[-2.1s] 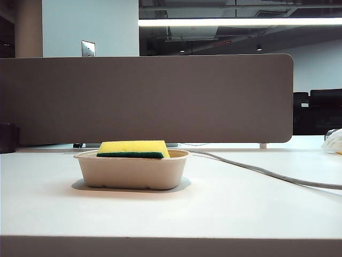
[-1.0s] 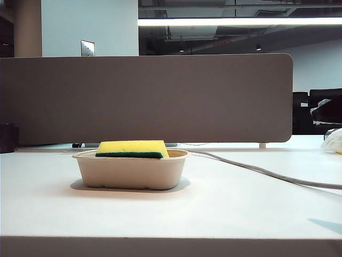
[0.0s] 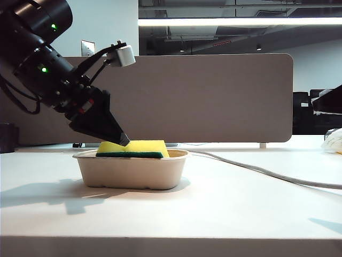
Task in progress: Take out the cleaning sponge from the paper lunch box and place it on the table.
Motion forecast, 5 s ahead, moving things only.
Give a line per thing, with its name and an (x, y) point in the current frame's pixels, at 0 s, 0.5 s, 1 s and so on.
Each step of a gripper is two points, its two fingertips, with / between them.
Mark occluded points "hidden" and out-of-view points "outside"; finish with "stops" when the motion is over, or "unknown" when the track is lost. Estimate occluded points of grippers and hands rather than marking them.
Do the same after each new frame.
yellow and green sponge: (133, 150) (133, 152) (136, 155) (136, 156) hidden hidden hidden hidden (129, 166) (123, 162) (128, 80)
beige paper lunch box: (132, 169) (132, 169) (127, 170) (126, 169) (127, 169) (127, 169) (127, 169) (127, 169) (127, 169) (124, 170) (124, 170)
robot's left gripper: (115, 134)/(125, 143) (119, 138)/(128, 144) (117, 151)/(127, 153) (117, 151)/(119, 151) (129, 116)/(130, 117) (131, 106)/(137, 107) (118, 150)/(134, 154) (120, 173)/(137, 177) (128, 182)/(130, 182) (121, 170)/(123, 170) (125, 87)/(126, 87)

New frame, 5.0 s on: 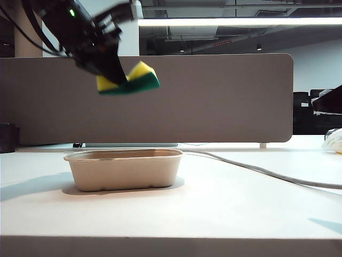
yellow and green sponge: (128, 80) (35, 104) (35, 117) (30, 135) (29, 167) stops
robot's left gripper: (125, 87)/(126, 87) (32, 106)/(34, 107) (37, 110)/(40, 110) (3, 114)/(28, 119) (6, 116)/(36, 118) (36, 74)/(38, 73) outside outside stops
robot's right gripper: (323, 102)/(323, 102) (323, 102)/(323, 102) (323, 102)/(323, 102) (323, 102)/(323, 102) (323, 102)/(323, 102) (324, 102)/(324, 102) outside outside outside stops

